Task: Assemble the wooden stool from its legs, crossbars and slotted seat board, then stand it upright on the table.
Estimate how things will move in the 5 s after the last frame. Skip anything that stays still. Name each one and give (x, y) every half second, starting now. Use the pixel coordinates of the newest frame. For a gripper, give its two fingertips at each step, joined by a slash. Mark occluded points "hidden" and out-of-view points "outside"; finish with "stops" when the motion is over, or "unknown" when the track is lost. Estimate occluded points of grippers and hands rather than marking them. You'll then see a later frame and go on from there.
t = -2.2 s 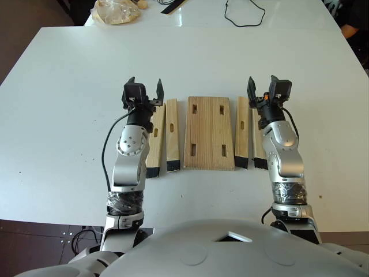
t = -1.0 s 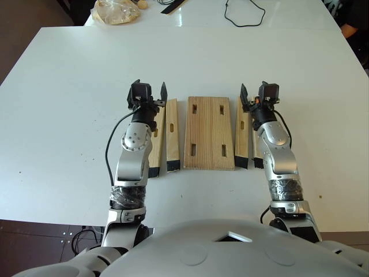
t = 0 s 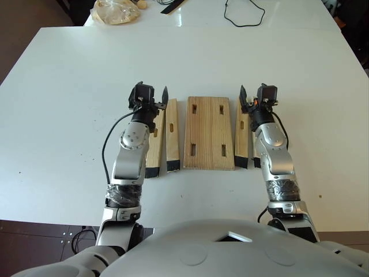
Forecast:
short wooden crossbar: hidden (141, 138) (141, 138) (140, 137) (143, 112) (150, 56) (207, 66) (223, 98) (221, 109) (244, 110) (266, 111)
left gripper: (142, 81)/(166, 86) (114, 121)/(137, 126) (127, 135)/(144, 140) (130, 142)/(144, 146) (135, 119)/(145, 123) (139, 67)/(151, 72) (189, 77)/(197, 91) (202, 104)/(208, 121) (200, 112)/(204, 128) (195, 116)/(201, 134) (193, 115)/(201, 134)
right gripper: (242, 85)/(262, 83) (255, 92)/(277, 93) (254, 93)/(276, 94) (255, 93)/(276, 94) (254, 83)/(275, 83) (251, 57)/(271, 52) (225, 99)/(224, 72) (214, 115)/(209, 90) (214, 119)/(211, 102) (237, 118)/(237, 104) (259, 118)/(261, 107)

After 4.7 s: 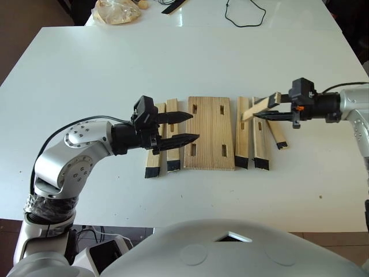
short wooden crossbar: (260, 107) (270, 114) (273, 118) (268, 119) (264, 119) (261, 119) (263, 120) (264, 120) (264, 120) (264, 120) (265, 111)
left gripper: (193, 116)/(200, 136) (193, 115)/(201, 133) (194, 118)/(202, 137) (196, 121)/(204, 140) (197, 124)/(205, 143) stops
right gripper: (253, 115)/(254, 103) (264, 119)/(265, 109) (266, 125)/(268, 114) (261, 129)/(262, 117) (255, 132)/(256, 121) (251, 132)/(252, 119) (250, 92)/(253, 74) (238, 86)/(243, 67) (230, 101)/(235, 85) (243, 157)/(243, 141) (262, 164)/(261, 149)

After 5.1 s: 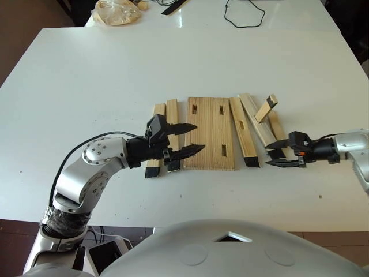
short wooden crossbar: (266, 109) (268, 108) (268, 108) (264, 108) (243, 96) (230, 82) (249, 90) (249, 99) (249, 109) (267, 84) (288, 55)
wooden leg with black tip: (156, 140) (156, 140) (156, 140) (156, 140) (152, 142) (148, 145) stops
wooden leg with black tip: (172, 135) (172, 135) (172, 135) (172, 135) (167, 138) (161, 142) stops
wooden leg with black tip: (243, 132) (243, 132) (243, 132) (243, 134) (242, 136) (242, 136) (241, 137) (240, 139) stops
wooden leg with black tip: (261, 126) (262, 126) (261, 126) (257, 125) (247, 114) (243, 104) (251, 110) (247, 116) (244, 122) (243, 101) (229, 77)
slotted wooden seat board: (209, 133) (209, 133) (209, 133) (206, 135) (200, 141) (196, 145) stops
left gripper: (198, 127)/(205, 145) (194, 128)/(204, 146) (193, 128)/(203, 146) (193, 128)/(203, 146) (188, 111)/(199, 125) (184, 92)/(198, 100) (190, 100)/(203, 109) (191, 102)/(204, 112) (192, 104)/(205, 115) (186, 87)/(200, 97) (204, 80)/(218, 94)
right gripper: (265, 162)/(265, 148) (264, 151)/(274, 136) (263, 148)/(278, 138) (261, 149)/(276, 140) (257, 129)/(269, 120) (257, 111)/(268, 101) (265, 124)/(278, 115) (257, 130)/(270, 120) (250, 135)/(261, 125) (247, 120)/(259, 111) (247, 115)/(258, 99)

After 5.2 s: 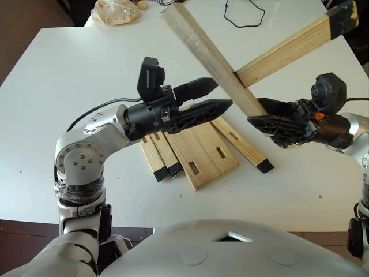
short wooden crossbar: (294, 47) (276, 84) (243, 80) (210, 77) (177, 73) (187, 85) (198, 101) (208, 118) (214, 126) (215, 128) (217, 129)
wooden leg with black tip: (220, 72) (209, 102) (180, 97) (151, 93) (122, 88) (134, 96) (147, 107) (162, 119) (171, 125) (175, 126) (180, 126)
slotted wooden seat board: (196, 145) (196, 145) (196, 145) (196, 145) (197, 145) (207, 142) (212, 140) (213, 138) (214, 136) (214, 133) (214, 131)
left gripper: (219, 83)/(233, 102) (232, 101)/(240, 123) (204, 96)/(212, 116) (176, 90)/(183, 109) (148, 85)/(155, 102) (157, 93)/(164, 111) (168, 104)/(173, 122) (180, 116)/(183, 134) (186, 121)/(188, 139) (189, 122)/(191, 140) (192, 122)/(194, 139)
right gripper: (247, 119)/(255, 99) (238, 143)/(241, 121) (222, 133)/(226, 112) (207, 122)/(211, 103) (192, 111)/(196, 94) (208, 114)/(210, 96) (218, 116)/(220, 97) (225, 116)/(228, 96) (227, 116)/(230, 96) (225, 115)/(229, 96) (223, 114)/(227, 96)

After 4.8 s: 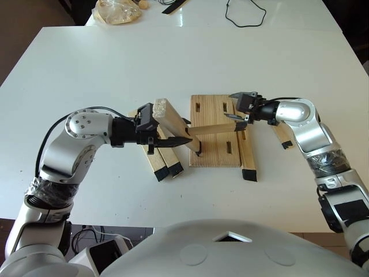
short wooden crossbar: (216, 129) (219, 129) (223, 138) stops
wooden leg with black tip: (148, 145) (148, 145) (148, 145) (144, 143) (140, 140) (136, 138) (136, 138) (135, 138) (131, 135) (125, 123) (140, 77)
wooden leg with black tip: (178, 126) (182, 125) (186, 134) stops
left gripper: (191, 122)/(193, 140) (195, 122)/(197, 138) (182, 141)/(186, 161) (163, 143)/(167, 163) (143, 144)/(148, 165) (123, 145)/(129, 167) (120, 129)/(137, 144) (121, 143)/(142, 148) (117, 143)/(134, 149) (116, 127)/(128, 130) (127, 81)/(139, 89)
right gripper: (224, 114)/(228, 96) (221, 114)/(225, 95) (225, 111)/(230, 93) (229, 111)/(236, 94) (234, 112)/(242, 95) (238, 113)/(247, 96) (239, 114)/(248, 98) (240, 116)/(250, 101) (240, 117)/(250, 101) (242, 111)/(252, 94) (247, 78)/(259, 59)

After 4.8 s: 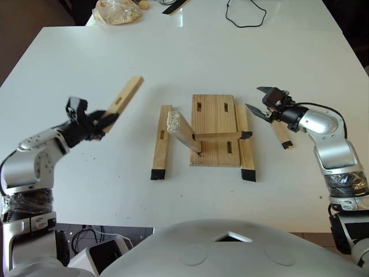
wooden leg with black tip: (118, 107) (172, 32) (233, 36) (249, 53) (253, 56) (271, 41) (283, 74) (275, 104) (268, 128) (268, 132) (271, 136)
left gripper: (108, 111)/(119, 114) (156, 36)/(169, 52) (191, 48)/(201, 72) (202, 66)/(209, 93) (204, 64)/(211, 94) (176, 57)/(187, 82) (159, 91)/(168, 112) (160, 106)/(168, 129) (161, 121)/(168, 144) (161, 127)/(170, 150) (168, 128)/(175, 152)
right gripper: (245, 103)/(257, 88) (251, 40)/(263, 15) (263, 31)/(279, 4) (249, 63)/(252, 33) (241, 74)/(240, 45) (252, 59)/(257, 37) (264, 91)/(270, 77) (259, 119)/(262, 102) (255, 142)/(255, 123) (254, 145)/(254, 126) (257, 150)/(257, 131)

